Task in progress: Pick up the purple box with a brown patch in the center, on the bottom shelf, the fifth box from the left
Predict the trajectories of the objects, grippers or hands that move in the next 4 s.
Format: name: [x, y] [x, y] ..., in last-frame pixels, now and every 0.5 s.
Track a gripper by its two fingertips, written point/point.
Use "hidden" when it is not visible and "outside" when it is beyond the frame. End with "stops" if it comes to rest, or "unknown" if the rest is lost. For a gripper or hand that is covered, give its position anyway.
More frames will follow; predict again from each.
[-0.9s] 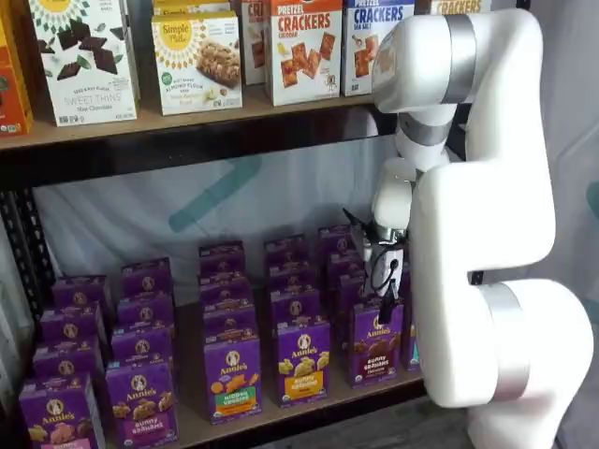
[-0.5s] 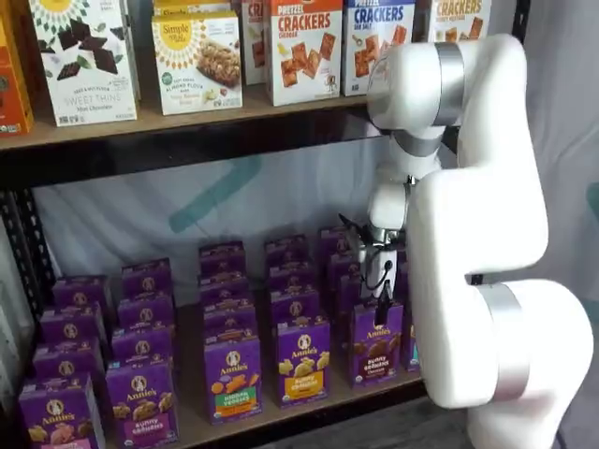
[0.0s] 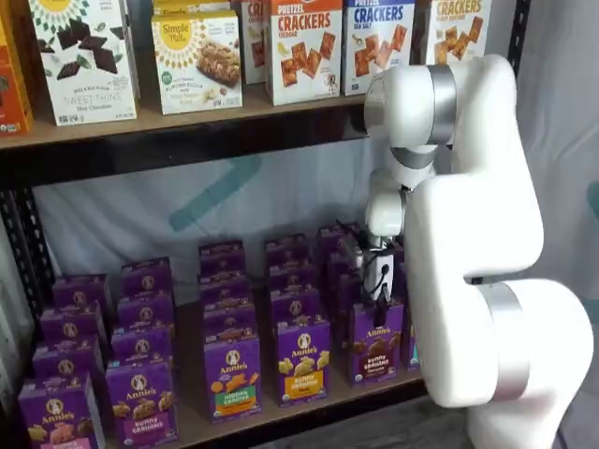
robot gripper: [378, 327]/[372, 311] [377, 334]/[371, 318] [376, 337]/[371, 323] [375, 338]/[372, 327] [374, 338]/[371, 328] [373, 339]/[370, 329] [373, 341]/[370, 331] [376, 339]/[373, 329] [381, 329]/[377, 318]

